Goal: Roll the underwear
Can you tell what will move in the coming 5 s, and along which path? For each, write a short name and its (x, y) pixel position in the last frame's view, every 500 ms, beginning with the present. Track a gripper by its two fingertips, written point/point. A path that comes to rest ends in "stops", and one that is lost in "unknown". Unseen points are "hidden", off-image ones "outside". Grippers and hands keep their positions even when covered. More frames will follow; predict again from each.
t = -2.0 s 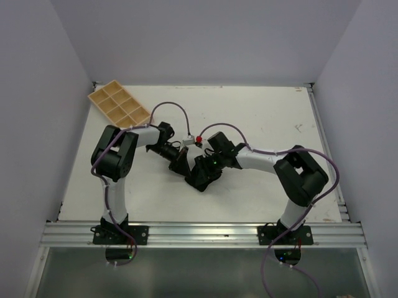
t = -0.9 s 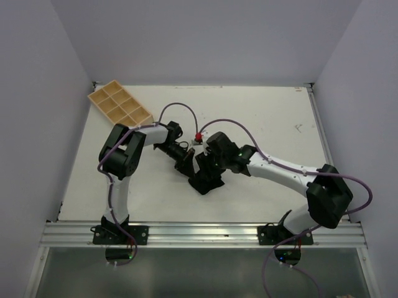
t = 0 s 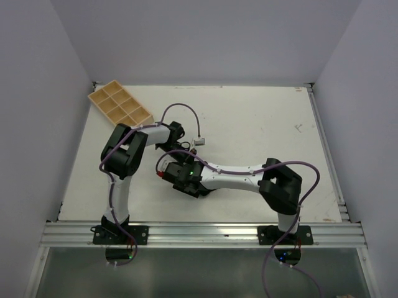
black underwear: (201, 184) (200, 184) (200, 183) (203, 182) (206, 182) (205, 182) (203, 182) (200, 187) (197, 190) stops
robot's left gripper: (196, 179)/(196, 179) (196, 179)/(197, 179) (197, 178)/(197, 179) (197, 177)/(198, 178) (196, 167)/(199, 171) (164, 132)/(173, 134) (164, 103)/(173, 102) (162, 112)/(174, 112) (171, 166)/(178, 169) (183, 167)/(185, 173) (191, 178)/(189, 186)
robot's right gripper: (197, 188)/(202, 176) (197, 190)/(202, 178) (198, 191)/(202, 179) (201, 188)/(203, 182) (202, 184)/(206, 179) (201, 183)/(206, 179) (196, 184)/(201, 181) (191, 193)/(194, 191) (190, 194)/(192, 193) (193, 195)/(194, 194) (194, 195)/(195, 194)

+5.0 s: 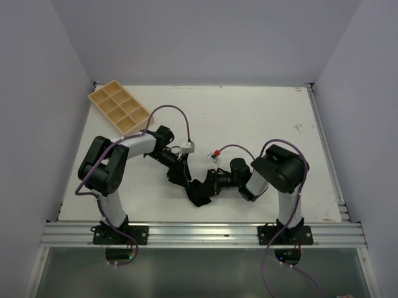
black underwear: (199, 192) (199, 193) (200, 194) (205, 195) (205, 197) hidden hidden hidden hidden (207, 191) (207, 188)
robot's left gripper: (191, 179)/(190, 187) (197, 185)/(194, 189) (198, 190)/(198, 190) (204, 190)/(204, 190) (205, 192)/(204, 192) (205, 192)/(205, 192) (205, 191)/(205, 192) (206, 191)/(206, 191) (207, 181)/(208, 185) (185, 143)/(197, 151) (167, 91)/(183, 93)
robot's right gripper: (194, 195)/(195, 194) (194, 195)/(195, 194) (195, 196)/(198, 194) (204, 195)/(211, 192) (215, 191)/(223, 187) (197, 195)/(208, 185) (197, 205)/(205, 192) (202, 204)/(208, 193) (203, 199)/(210, 191) (203, 196)/(211, 190) (203, 191)/(211, 187)

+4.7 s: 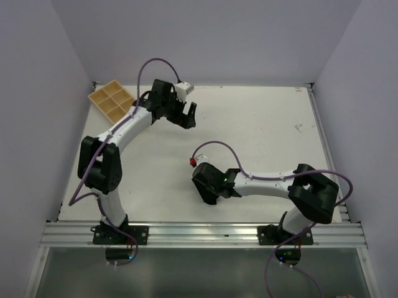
black underwear: (207, 191) (207, 185) (206, 184) (206, 184) (206, 184) (207, 184) (209, 184) (209, 184) (209, 184) (209, 184) (202, 166)
robot's left gripper: (179, 117)/(195, 125) (167, 116)/(182, 116) (183, 174)/(196, 175) (187, 178)/(201, 176) (193, 178)/(205, 174) (199, 180)/(205, 177) (200, 180)/(206, 179) (201, 180)/(207, 178) (201, 179)/(207, 178) (202, 178)/(208, 177) (192, 169)/(204, 167)

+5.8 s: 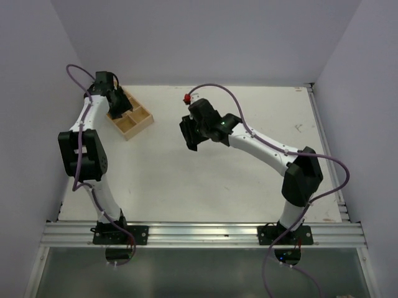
black underwear: (190, 133) (184, 117) (182, 117) (181, 121) (170, 124) (164, 130) (164, 133) stops
wooden compartment tray: (121, 109) (121, 109) (129, 111) (148, 115) (157, 119) (159, 120) stops
robot's left gripper: (123, 116)/(132, 110) (116, 127)/(124, 123) (122, 131)/(123, 131) (138, 139)/(138, 139) (142, 141)/(142, 140) (144, 142)/(144, 142) stops
robot's right gripper: (188, 139)/(196, 136) (179, 119)/(186, 116) (180, 122)/(188, 119) (182, 124)/(188, 121) (169, 131)/(175, 127) (161, 136)/(167, 132) (164, 137)/(169, 132) (166, 138)/(172, 134) (165, 140)/(173, 134) stops

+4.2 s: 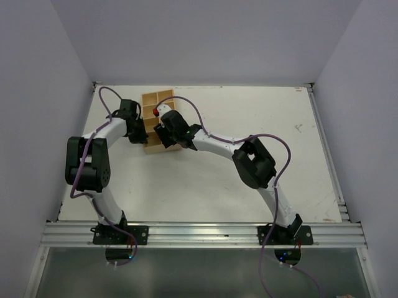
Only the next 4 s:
black underwear: (165, 135) (165, 136) (164, 135) (162, 134) (160, 127) (150, 115) (144, 109) stops
wooden compartment tray: (160, 122) (161, 122) (161, 121) (159, 121) (153, 116) (141, 108) (135, 104) stops
robot's left gripper: (146, 142)/(146, 142) (146, 143)/(146, 143) (145, 142)/(146, 142) (145, 142)/(145, 142) (142, 139)/(143, 139) (127, 130)/(127, 130) (121, 130)/(129, 125) (113, 126)/(131, 116) (162, 131)/(176, 133)
robot's right gripper: (164, 141)/(173, 134) (164, 142)/(174, 134) (163, 142)/(175, 133) (162, 139)/(176, 129) (163, 136)/(179, 126) (171, 113)/(190, 104) (192, 132)/(212, 124) (202, 143)/(225, 137) (206, 139)/(230, 138)

